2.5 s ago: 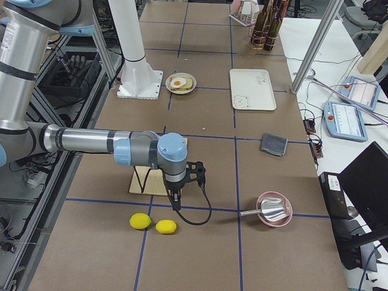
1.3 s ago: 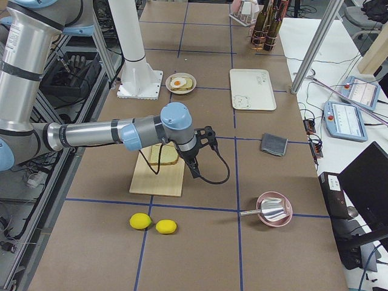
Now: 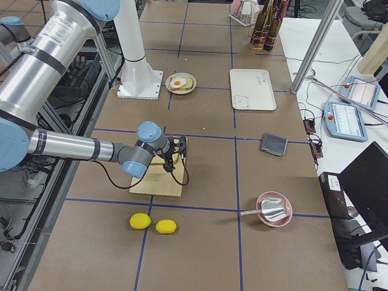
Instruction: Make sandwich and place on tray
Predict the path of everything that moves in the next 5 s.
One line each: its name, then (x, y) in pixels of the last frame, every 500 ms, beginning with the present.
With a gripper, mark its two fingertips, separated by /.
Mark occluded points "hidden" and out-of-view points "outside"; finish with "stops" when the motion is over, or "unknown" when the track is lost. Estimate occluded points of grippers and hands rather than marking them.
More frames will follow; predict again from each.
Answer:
bread slice: (164, 155) (164, 155) (164, 155) (164, 155) (165, 148) (167, 140) (172, 124) (177, 102) (183, 81) stops
robot's right gripper: (175, 151)/(174, 168) (171, 153)/(170, 169) (169, 155)/(168, 167) (169, 158)/(168, 167) (168, 161)/(168, 163) (169, 149)/(169, 150) (175, 125)/(175, 126) (187, 100)/(187, 101) (186, 82)/(186, 83) stops

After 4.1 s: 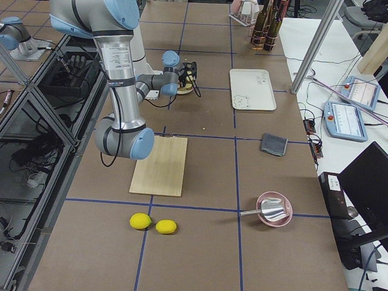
robot's left gripper: outside outside outside outside outside outside (224, 3)/(217, 6) (213, 27)/(208, 29) (201, 48)/(199, 51) (193, 63)/(192, 66) (190, 69)/(189, 72)
robot's right gripper: (186, 82)/(186, 83) (184, 83)/(184, 84) (185, 82)/(185, 83) (189, 80)/(189, 87) (200, 86)/(200, 97) (212, 110)/(215, 122) (210, 147)/(216, 163) (191, 173)/(195, 191) (185, 177)/(187, 196) (183, 179)/(185, 199) (183, 180)/(185, 200)

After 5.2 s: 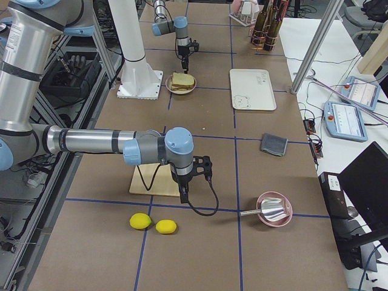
bread slice: (183, 79) (182, 79) (181, 79) (198, 79) (221, 79) (243, 78) (251, 80) (252, 81) stops
round white plate: (181, 84) (180, 84) (180, 84) (197, 83) (219, 82) (242, 80) (250, 82) (251, 85) stops
bread slice with fried egg: (181, 84) (181, 84) (180, 84) (197, 83) (220, 82) (242, 81) (250, 83) (251, 85) stops
robot's left gripper: (189, 71)/(187, 74) (185, 73)/(184, 75) (183, 75)/(183, 75) (188, 72)/(188, 72) (216, 66)/(216, 66) (243, 66)/(243, 66) (252, 72)/(252, 72) (251, 67)/(251, 72) (244, 41)/(240, 48) (232, 19)/(229, 24) (220, 5)/(217, 9)
robot's right gripper: (183, 180)/(185, 200) (183, 181)/(185, 201) (184, 183)/(185, 203) (184, 186)/(185, 206) (184, 187)/(184, 208) (184, 188)/(184, 209) (182, 189)/(182, 210) (181, 190)/(181, 211) (181, 190)/(181, 211) (181, 186)/(180, 207) (175, 185)/(173, 206)

